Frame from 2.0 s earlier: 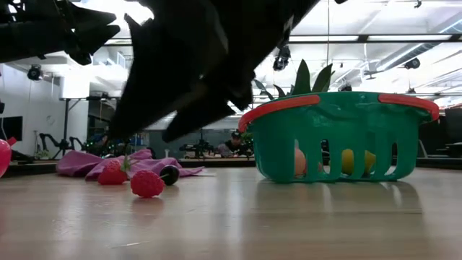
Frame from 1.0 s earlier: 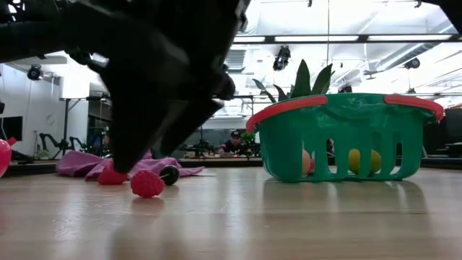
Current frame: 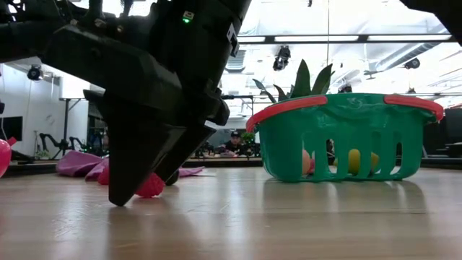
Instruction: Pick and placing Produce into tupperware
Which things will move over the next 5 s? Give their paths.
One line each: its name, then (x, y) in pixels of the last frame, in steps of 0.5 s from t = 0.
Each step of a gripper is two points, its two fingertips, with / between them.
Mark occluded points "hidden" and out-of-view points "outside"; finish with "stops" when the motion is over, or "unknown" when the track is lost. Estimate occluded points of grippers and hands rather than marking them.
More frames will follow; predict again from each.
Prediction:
red raspberry: (147, 184) (146, 185) (150, 171) (177, 110) (209, 52) hidden hidden (332, 72) hidden hidden hidden
robot's right gripper: (122, 203)/(155, 188) (135, 199)/(150, 191) (141, 196)/(149, 191) (149, 124)/(154, 123) (221, 19)/(223, 19) outside outside (329, 74)/(330, 77) (319, 104)/(323, 106) (317, 125)/(322, 125) (305, 131)/(311, 130)

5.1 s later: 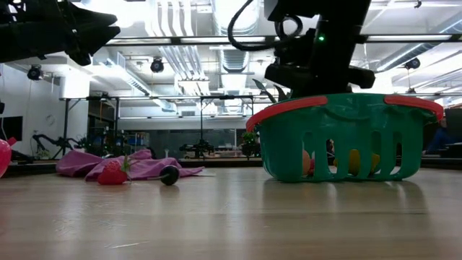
robot's left gripper: (120, 30)/(118, 21) (120, 30)/(118, 21) (120, 30)/(118, 21) (120, 30)/(118, 21) (120, 30)/(118, 21) (120, 31)/(118, 21) (121, 32)/(119, 24) (122, 41)/(122, 33) (124, 46)/(125, 40) stops
robot's right gripper: (303, 130)/(310, 129) (296, 129)/(304, 128) (249, 53)/(257, 56) outside outside outside outside (342, 11)/(342, 11) (359, 30)/(359, 30) (362, 52)/(362, 52) (359, 71)/(359, 71)

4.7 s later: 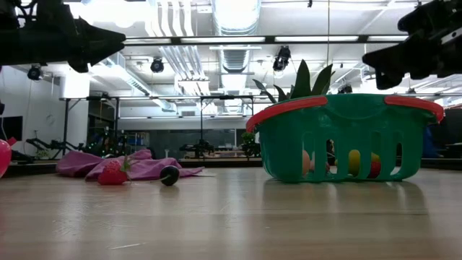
robot's left gripper: (124, 46)/(125, 40) (124, 46)/(125, 40) (125, 50)/(126, 44) (125, 49)/(126, 44) (125, 49)/(126, 43) (123, 52)/(127, 43) (135, 7)/outside (137, 44)/(130, 26) (124, 58)/(97, 41) (83, 72)/(19, 52) (8, 101)/outside
robot's right gripper: (362, 59)/(362, 59) (357, 71)/(357, 71) (356, 63)/(356, 63) (362, 64)/(362, 64) (355, 66)/(355, 66) stops

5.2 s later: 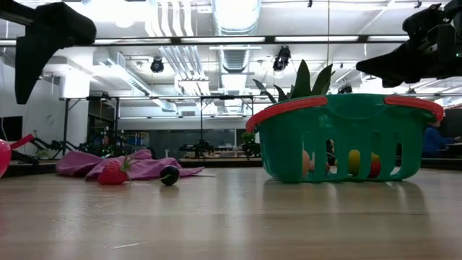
red apple: (1, 158) (1, 158) (1, 158) (1, 158) (2, 159) (3, 160) (3, 161) (3, 154) (51, 120) (140, 75) (200, 47)
robot's left gripper: (18, 107)/outside (18, 130)/outside (13, 159)/outside (18, 181)/outside (30, 183)/outside (30, 184)/outside (17, 186)/outside (19, 175)/outside (95, 138)/(39, 147) (169, 87)/(137, 92) (224, 60)/(204, 64)

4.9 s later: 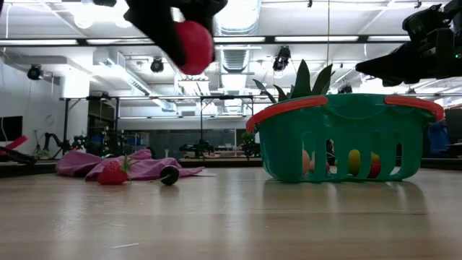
red apple: (191, 48) (238, 43) (271, 25) (298, 45) (321, 66) (313, 95) (309, 103) (304, 121) stops
robot's left gripper: (213, 60)/(190, 64) (258, 47)/(245, 53) (286, 30)/(280, 32) (313, 46)/(309, 50) (333, 65)/(330, 72) (327, 91)/(326, 99) (326, 102)/(323, 110) (324, 121)/(320, 130) stops

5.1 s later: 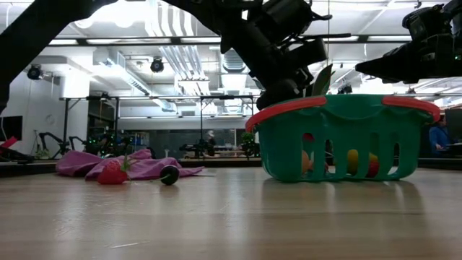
red apple: (303, 123) (308, 149) (310, 155) stops
robot's left gripper: (322, 120)/(318, 131) (324, 113)/(317, 130) (305, 45)/(303, 65) (243, 5)/(245, 12) (182, 26)/(184, 20) (140, 92)/(137, 93) (135, 109)/(131, 113) (134, 109)/(128, 113) (122, 121)/(112, 125) (118, 126)/(106, 128) (125, 137)/(110, 142)
robot's right gripper: (355, 69)/(355, 69) (355, 69)/(355, 69) (355, 69)/(355, 69) (355, 69)/(354, 69) (354, 69)/(354, 69) (354, 68)/(354, 68) (355, 70)/(355, 70) (360, 80)/(360, 80) (359, 91)/(359, 91) (357, 85)/(357, 85) (357, 85)/(357, 85)

